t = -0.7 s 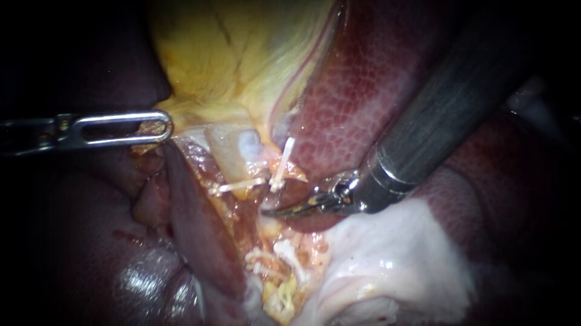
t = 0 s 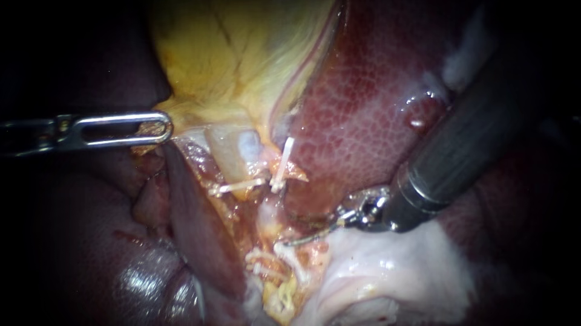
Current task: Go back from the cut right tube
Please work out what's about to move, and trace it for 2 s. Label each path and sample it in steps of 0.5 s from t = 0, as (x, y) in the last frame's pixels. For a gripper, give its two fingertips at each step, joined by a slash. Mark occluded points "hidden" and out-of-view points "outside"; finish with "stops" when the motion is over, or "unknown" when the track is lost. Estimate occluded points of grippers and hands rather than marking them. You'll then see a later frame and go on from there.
yellow gallbladder with clipped tubes: (243, 81) (243, 81) (247, 83) (261, 87) (273, 89)
left gripper: (172, 124)/(170, 129) (172, 125)/(170, 130) (185, 133)/(183, 139) (224, 149)/(222, 154) (251, 154)/(250, 159)
right gripper: (289, 226)/(283, 245) (311, 198)/(315, 235) (350, 164)/(355, 213) (358, 152)/(363, 203) (358, 152)/(362, 204)

